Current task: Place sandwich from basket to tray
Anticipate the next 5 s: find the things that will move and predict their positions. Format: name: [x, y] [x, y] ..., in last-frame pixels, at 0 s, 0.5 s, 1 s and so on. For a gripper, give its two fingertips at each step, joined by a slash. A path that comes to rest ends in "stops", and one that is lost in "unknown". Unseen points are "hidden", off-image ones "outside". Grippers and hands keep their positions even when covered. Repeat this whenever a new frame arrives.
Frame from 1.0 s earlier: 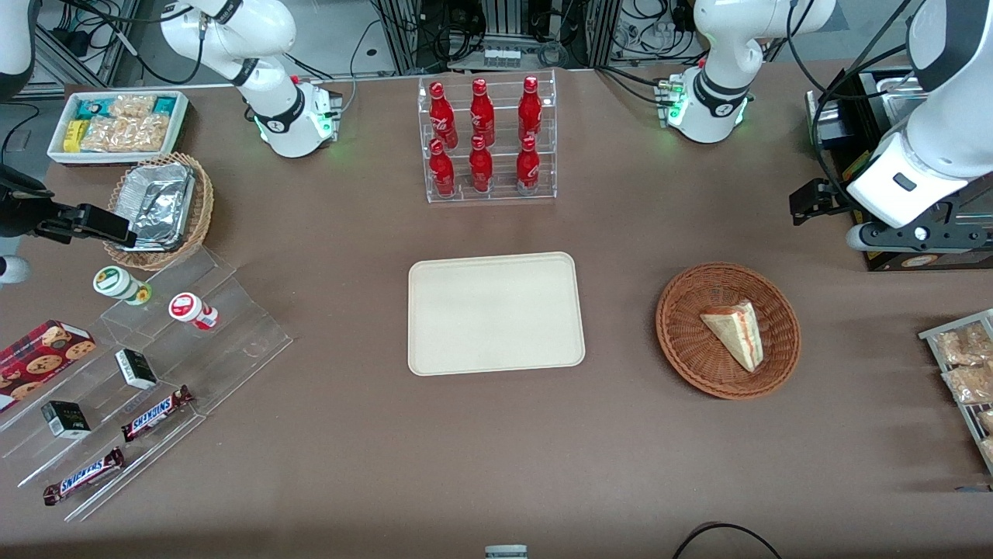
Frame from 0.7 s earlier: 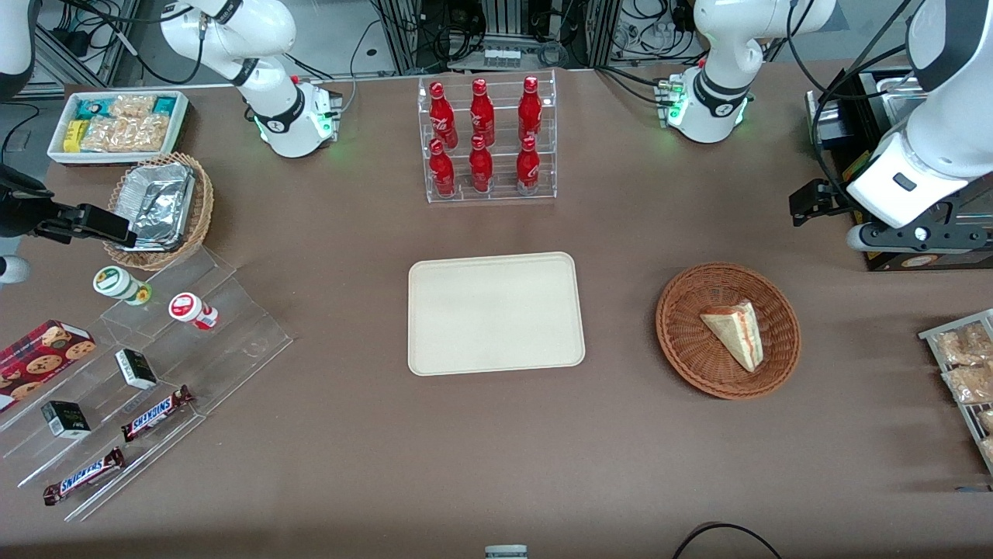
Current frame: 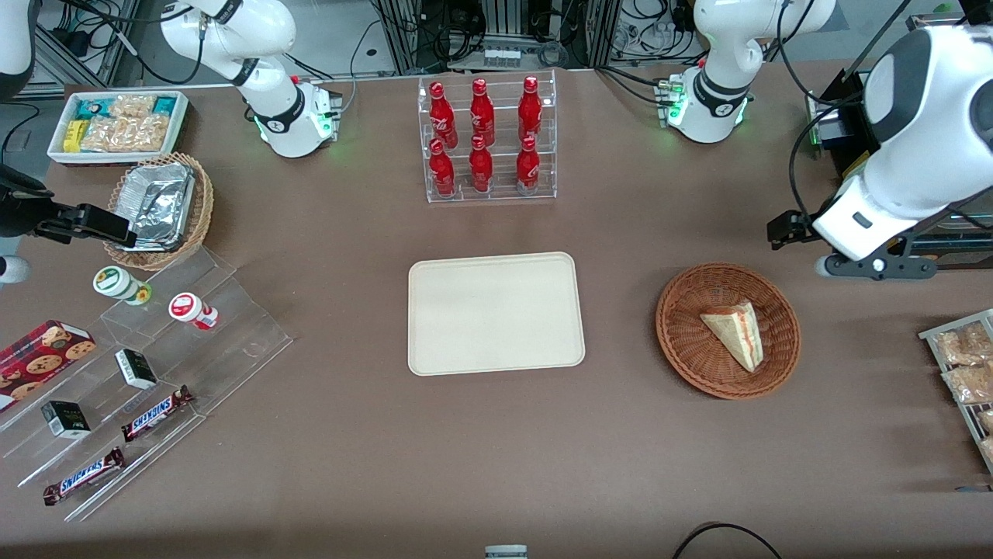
triangular sandwich: [737, 332] [737, 332] [737, 332] [737, 332] [737, 332] [737, 332] [736, 332] [735, 331] [721, 329] [686, 324] [639, 321]
gripper: [775, 245]/[834, 247] [756, 270]/[809, 272] [754, 296]/[803, 296] [753, 309]/[799, 300] [741, 326]/[776, 302] [732, 327]/[764, 302] [726, 330]/[755, 304] [725, 329]/[744, 312] [728, 316]/[737, 309] [710, 308]/[717, 305] [626, 289]/[633, 288]

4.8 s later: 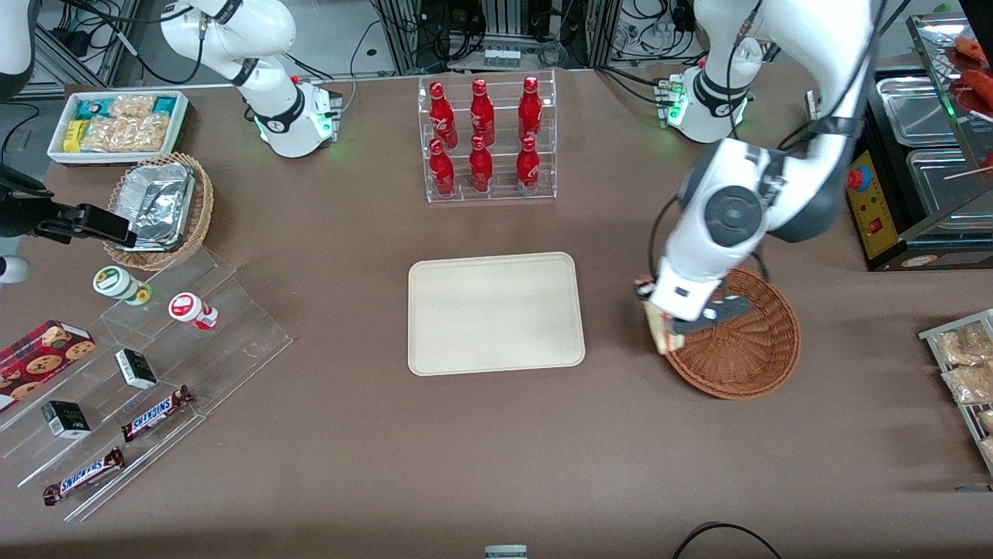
triangular sandwich: [663, 321] [592, 320] [522, 319] [500, 320] stops
gripper: [658, 296]/[665, 293] [573, 294]/[580, 293] [513, 296]/[520, 295] [494, 301]/[501, 300] [493, 301]/[500, 299] [492, 299]/[498, 297] [483, 301]/[506, 296] [473, 303]/[514, 294] [477, 292]/[522, 283] [521, 298]/[569, 289] [584, 305]/[636, 300]

